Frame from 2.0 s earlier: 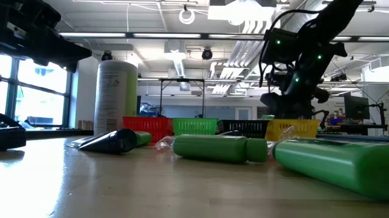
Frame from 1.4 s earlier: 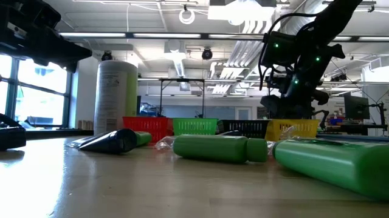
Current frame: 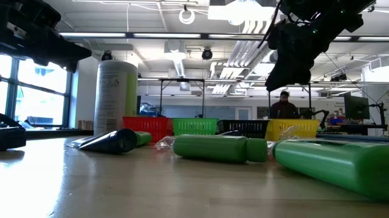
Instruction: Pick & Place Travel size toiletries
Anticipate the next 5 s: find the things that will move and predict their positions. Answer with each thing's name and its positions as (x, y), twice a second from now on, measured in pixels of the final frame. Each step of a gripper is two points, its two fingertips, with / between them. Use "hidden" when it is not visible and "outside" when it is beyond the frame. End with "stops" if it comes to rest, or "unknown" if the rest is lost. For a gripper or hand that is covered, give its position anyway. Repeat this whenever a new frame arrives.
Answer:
robot's right gripper: (266, 86)/(268, 90) (282, 80)/(281, 83) (309, 95)/(309, 95) (337, 110)/(337, 110) (363, 131)/(363, 131) (356, 131)/(355, 132) (386, 131)/(371, 133) outside/(381, 153) outside/(380, 155) outside/(383, 156) outside

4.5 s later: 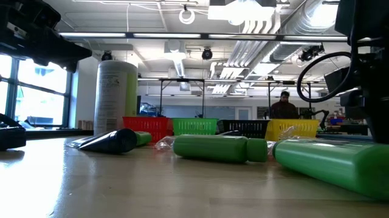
dark blue razor: hidden hidden hidden (336, 113) (289, 99) (245, 75) (224, 53) (219, 42) stops
robot's left gripper: (90, 56)/(89, 56) (90, 56)/(89, 56) (90, 56)/(89, 56) (90, 56)/(89, 56) (90, 56)/(89, 56) (90, 56)/(89, 56) (90, 54)/(90, 54) (93, 46)/(93, 46) (102, 37)/(102, 36) (115, 38)/(115, 37) (124, 35)/(124, 34)
robot's right gripper: outside/(383, 156) outside outside (336, 118)/(336, 118) (291, 106)/(291, 106) (246, 85)/(246, 85) (219, 50)/(219, 51) stops

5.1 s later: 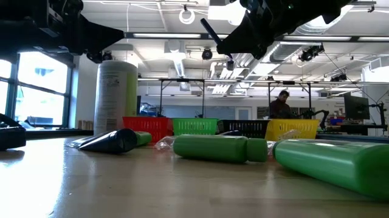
dark blue razor: (219, 43) (219, 43) (219, 43) (223, 51) (229, 67) (234, 86) (235, 110) hidden hidden hidden hidden
robot's left gripper: (126, 35)/(126, 34) (152, 31)/(152, 31) (181, 53)/(181, 53) (188, 44)/(188, 44) (188, 48)/(188, 48) (188, 50)/(188, 49) (187, 51)/(188, 50) (187, 51)/(187, 50) (187, 52)/(187, 51) (187, 55)/(187, 54) (186, 57)/(186, 57)
robot's right gripper: (218, 48)/(218, 50) (218, 48)/(218, 49) (217, 48)/(218, 49) (217, 48)/(218, 49) (222, 61)/(223, 62) (233, 94)/(235, 94) (236, 119)/(237, 119) (233, 112)/(240, 114) (228, 73)/(231, 75) (229, 66)/(231, 68) (245, 76)/(246, 77)

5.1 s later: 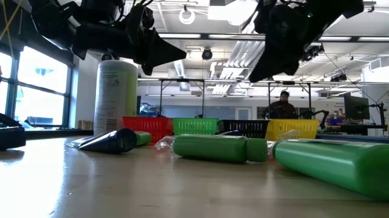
blue toothbrush in clear wrapper: (336, 147) (336, 147) (336, 147) (336, 147) (336, 147) (336, 147) (336, 147) (336, 147) (336, 147) (336, 147) (340, 92)
robot's left gripper: (186, 57)/(186, 57) (186, 57)/(186, 57) (186, 58)/(186, 57) (184, 64)/(184, 64) (183, 68)/(183, 68) stops
robot's right gripper: (251, 79)/(252, 81) (278, 84)/(278, 86) (285, 79)/(285, 82) (331, 76)/(331, 76) (343, 78)/(344, 83) (361, 76)/(360, 92) outside/(388, 129) outside outside outside outside

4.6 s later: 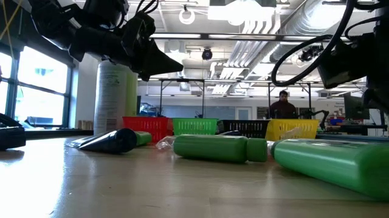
blue toothbrush in clear wrapper: (336, 147) (341, 78) (318, 44) (286, 23) (255, 18) (242, 29) (253, 42) (264, 56) (269, 63) (265, 60) (261, 53)
robot's left gripper: (183, 70)/(183, 70) (182, 71)/(182, 70) (181, 73)/(181, 72) (183, 69)/(183, 68) (184, 65)/(184, 64) (184, 65)/(184, 65) (184, 66)/(184, 65) (184, 66)/(184, 66) (184, 66)/(183, 66) (185, 61)/(185, 60) (193, 48)/(194, 42)
robot's right gripper: outside outside (323, 40)/(323, 41) (290, 33)/(290, 33) (252, 24)/(252, 25) (237, 42)/(237, 43) (225, 69)/(225, 69) (255, 67)/(255, 67) (270, 63)/(270, 63) (264, 67)/(264, 68) (260, 58)/(259, 59)

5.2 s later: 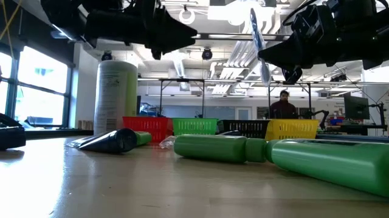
blue toothbrush in clear wrapper: (260, 48) (249, 50) (241, 50) (234, 51) (229, 52) (230, 56) (230, 57) (230, 58) (230, 59) (230, 60) (226, 56)
robot's left gripper: (196, 41)/(198, 34) (213, 49)/(216, 40) (218, 48)/(221, 39) (218, 52)/(221, 43) (217, 55)/(220, 47) (219, 47)/(221, 39) (226, 49)/(230, 40) (227, 47)/(228, 43) (227, 47)/(228, 46) (227, 48)/(228, 47) (217, 44)/(218, 44)
robot's right gripper: (258, 55)/(258, 55) (246, 57)/(245, 57) (222, 59)/(222, 60) (218, 49)/(218, 49) (230, 65)/(230, 66) (229, 67)/(229, 67) (229, 67)/(229, 68) (230, 68)/(230, 68) (230, 68)/(230, 68) (230, 63)/(230, 71) (245, 48)/(244, 59)

